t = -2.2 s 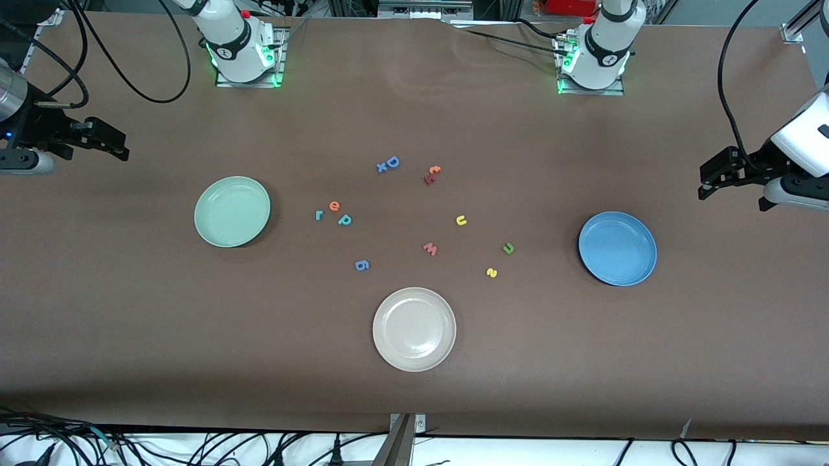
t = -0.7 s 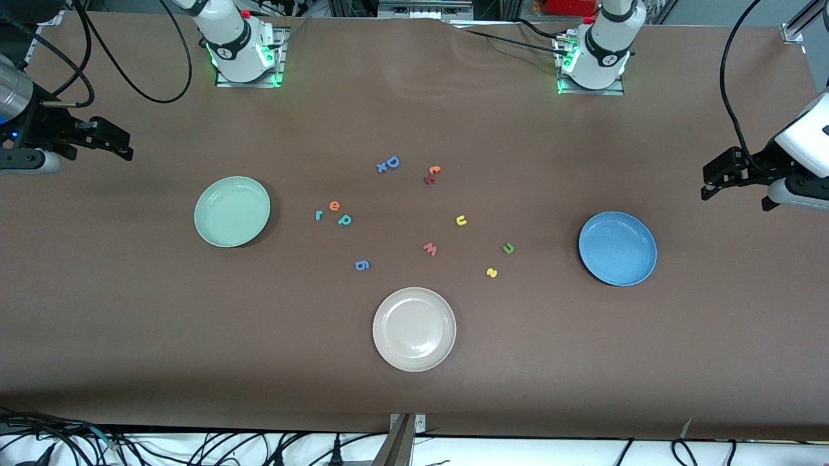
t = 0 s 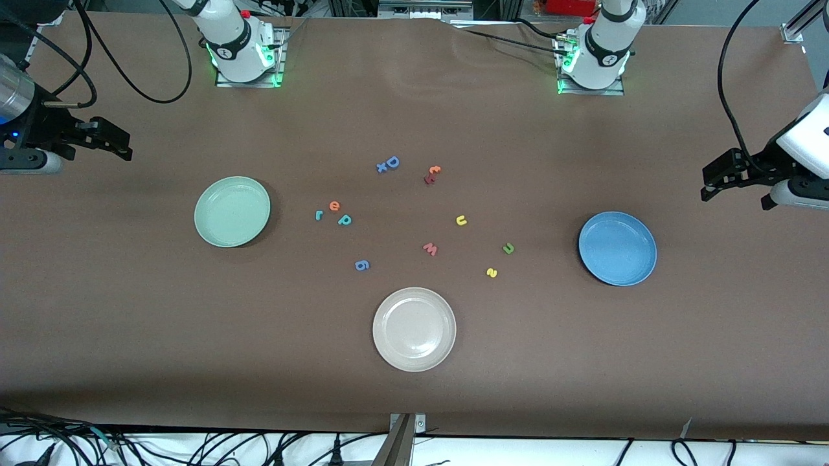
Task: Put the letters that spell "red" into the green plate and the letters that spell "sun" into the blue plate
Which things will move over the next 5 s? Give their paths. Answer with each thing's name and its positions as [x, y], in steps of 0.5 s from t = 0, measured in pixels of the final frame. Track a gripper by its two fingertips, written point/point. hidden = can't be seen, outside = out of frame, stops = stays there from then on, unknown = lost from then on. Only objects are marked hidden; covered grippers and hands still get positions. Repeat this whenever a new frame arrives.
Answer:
robot's left gripper: [704, 196]/[760, 204] [707, 196]/[763, 203] [705, 190]/[761, 197] [688, 179]/[743, 188] [684, 178]/[738, 186] [661, 176]/[712, 186] [618, 181]/[664, 195] [583, 207]/[625, 220] [543, 220]/[579, 238] [533, 228]/[560, 255] [518, 234]/[540, 258]
robot's right gripper: [77, 156]/[129, 156] [95, 158]/[147, 158] [131, 176]/[178, 175] [196, 198]/[237, 201] [225, 194]/[263, 202] [260, 192]/[292, 204] [290, 193]/[312, 206] [302, 203]/[321, 216] [313, 203]/[330, 214] stops

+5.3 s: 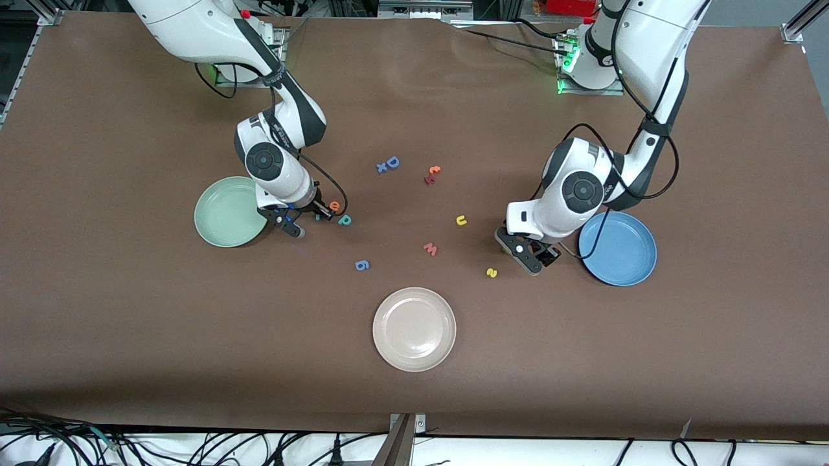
teal letter r: [319, 215] [318, 215] [315, 216] hidden hidden hidden hidden [228, 215] stops
robot's left gripper: [510, 234]/[532, 257] [500, 233]/[522, 255] [503, 237]/[523, 257] [501, 238]/[520, 257] [505, 246]/[515, 255] [511, 251]/[518, 258] [549, 257]/[558, 264] [594, 247]/[603, 252] [614, 238]/[624, 243] [613, 236]/[623, 239] [601, 237]/[632, 247]
robot's right gripper: [318, 210]/[325, 215] [318, 212]/[323, 215] [290, 210]/[295, 212] [226, 210]/[232, 212] [218, 211]/[235, 214] [233, 203]/[267, 212] [282, 193]/[314, 204] [314, 188]/[339, 200] [320, 193]/[340, 202] [317, 201]/[336, 209] [321, 203]/[339, 211]

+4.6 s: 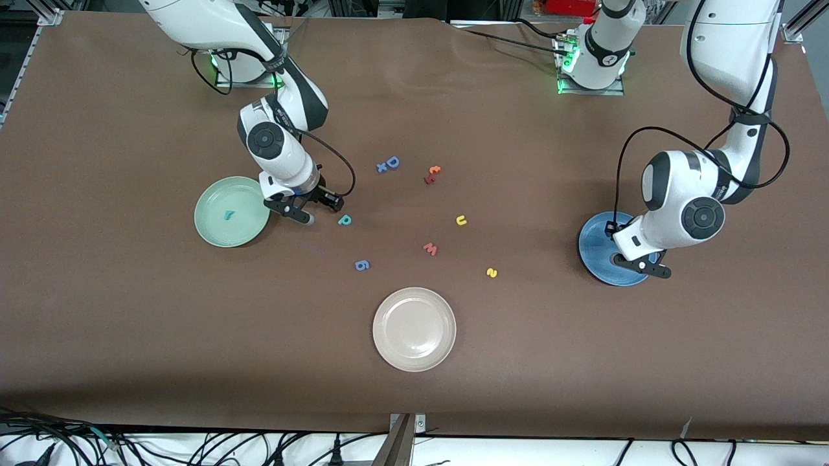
robot's left gripper: [613, 236]/[624, 239] [597, 238]/[629, 249] [543, 237]/[575, 253] [513, 253]/[546, 269] [486, 265]/[519, 277] [486, 278]/[519, 290] [478, 273]/[510, 285] [482, 270]/[514, 282] [484, 273]/[504, 280] [489, 275]/[501, 279] [511, 278]/[523, 284]
robot's right gripper: [318, 201]/[337, 209] [322, 203]/[339, 211] [324, 205]/[337, 211] [327, 207]/[336, 211] [305, 210]/[315, 212] [248, 215]/[259, 216] [236, 199]/[246, 199] [229, 195]/[259, 197] [267, 195]/[300, 203] [304, 199]/[333, 213] [335, 206]/[357, 219]

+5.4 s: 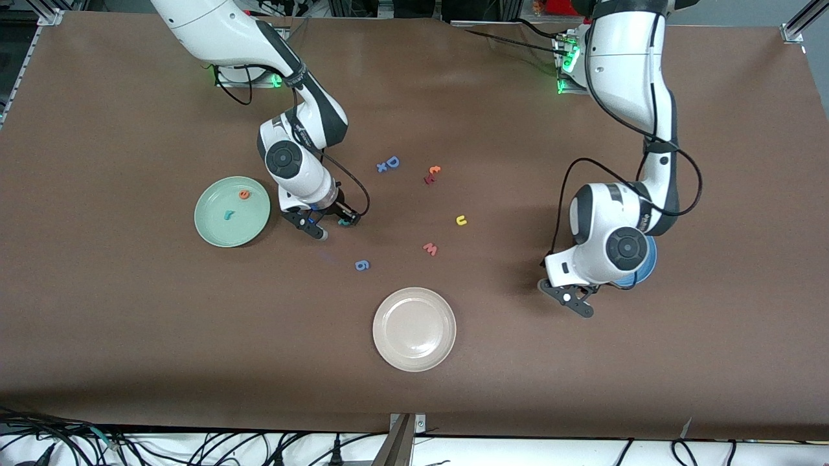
teal letter d: [345, 220] [345, 220] [333, 221] [316, 223] hidden [249, 211] stops
robot's left gripper: [553, 273]/[564, 280] [577, 257]/[588, 264] [598, 244]/[608, 251] [592, 239]/[614, 256] [549, 239]/[580, 256] [496, 232]/[529, 245] [468, 242]/[501, 237] [453, 238]/[483, 226] [448, 229]/[478, 218] [449, 226]/[476, 216] [455, 224]/[467, 220]
robot's right gripper: [338, 212]/[354, 221] [339, 216]/[351, 224] [339, 218]/[347, 223] [293, 216]/[302, 219] [238, 208]/[247, 210] [239, 204]/[249, 206] [232, 209]/[257, 214] [212, 216]/[249, 219] [138, 181]/[187, 184] [90, 160]/[139, 166] [78, 136]/[128, 142]

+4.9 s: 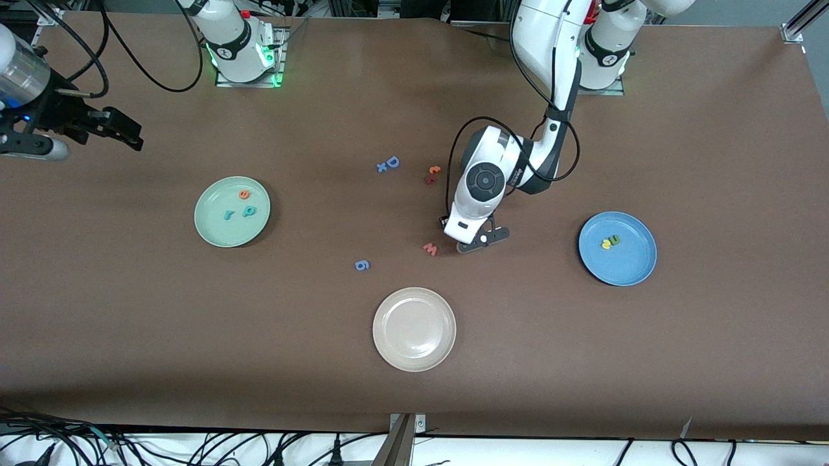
robot's left gripper: [454, 224]/[469, 219] [457, 223]/[465, 220] [482, 232]/[491, 230] [544, 248]/[554, 250] [595, 252]/[604, 256] [608, 250]/[617, 254] [600, 250]/[629, 268] [608, 222]/[649, 240] [625, 219]/[671, 235] [678, 238]/[729, 248] [685, 192]/[737, 196]
robot's right gripper: [88, 140]/[137, 146] [69, 137]/[119, 141] [78, 136]/[128, 141] stops

